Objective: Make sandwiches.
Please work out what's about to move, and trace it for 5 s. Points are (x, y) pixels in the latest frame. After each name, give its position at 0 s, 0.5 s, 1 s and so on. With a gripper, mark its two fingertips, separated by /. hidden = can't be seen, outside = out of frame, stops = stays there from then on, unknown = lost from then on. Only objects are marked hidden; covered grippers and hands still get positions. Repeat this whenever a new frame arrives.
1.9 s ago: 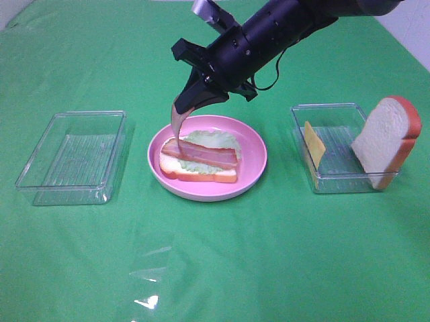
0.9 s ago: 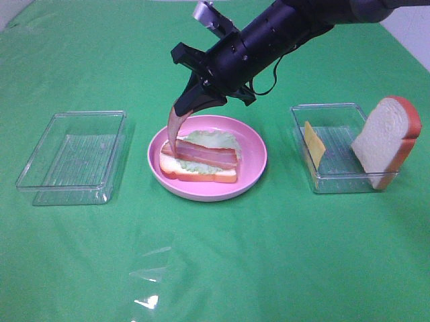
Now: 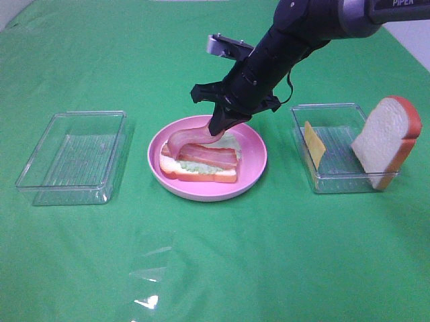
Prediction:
bacon strip: (194, 138) (200, 144) (202, 145) stops
yellow cheese slice: (314, 146) (314, 146) (314, 146) (314, 146) (314, 146) (314, 146) (314, 146) (314, 146) (308, 142) (261, 108) (216, 84)
black robot gripper: (210, 133)/(214, 135) (217, 133)/(221, 135) (241, 127)/(269, 124) (265, 120)/(320, 112) (278, 133)/(337, 127) (282, 139)/(339, 137) (290, 142)/(331, 140) (299, 144)/(321, 142) (301, 142)/(306, 139) (258, 102)/(261, 104) (216, 72)/(219, 77)

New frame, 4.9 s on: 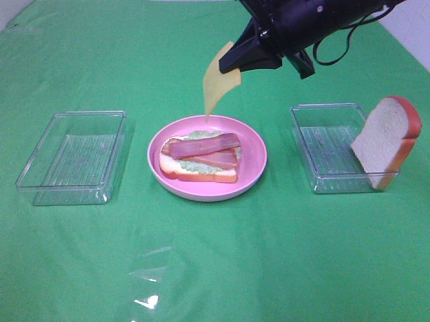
yellow cheese slice: (220, 79) (193, 114) (189, 133) (194, 143) (200, 154) stops
black robot gripper: (220, 67)/(222, 72) (191, 103)/(194, 108) (190, 110)/(205, 117) (201, 103)/(236, 112) (213, 95)/(266, 107) (277, 75)/(341, 69) (302, 68)/(371, 58) (357, 59)/(415, 55) (376, 78)/(429, 78) (369, 114)/(429, 120) (371, 130)/(424, 133)

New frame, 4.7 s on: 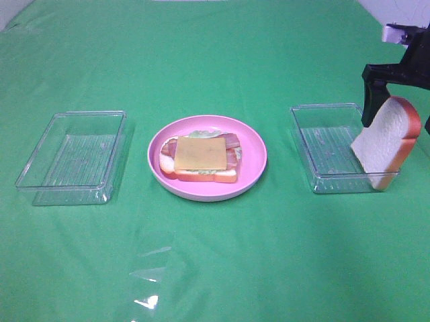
white bread slice: (386, 141) (386, 141) (386, 141) (381, 125) (375, 106) (358, 94) (296, 107) (234, 120) (189, 132) (192, 140) (202, 148)
black robot gripper: (366, 127)/(429, 135) (374, 131)/(421, 132) (381, 135)/(411, 129) (378, 119)/(405, 113) (374, 99)/(400, 95) (358, 87)/(384, 85) (297, 100)/(322, 102) (236, 114)/(260, 119) (192, 126)/(216, 134) (195, 134)/(222, 142) (219, 125)/(270, 142)

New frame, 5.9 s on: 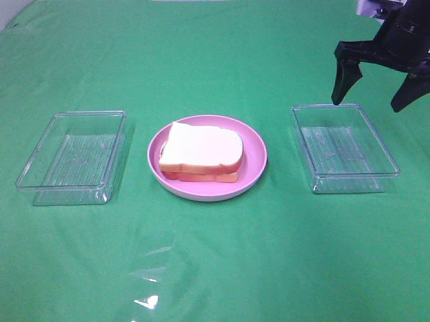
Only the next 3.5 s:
black robot gripper: (336, 105)/(396, 111) (368, 135)/(429, 141) outside outside outside outside outside outside

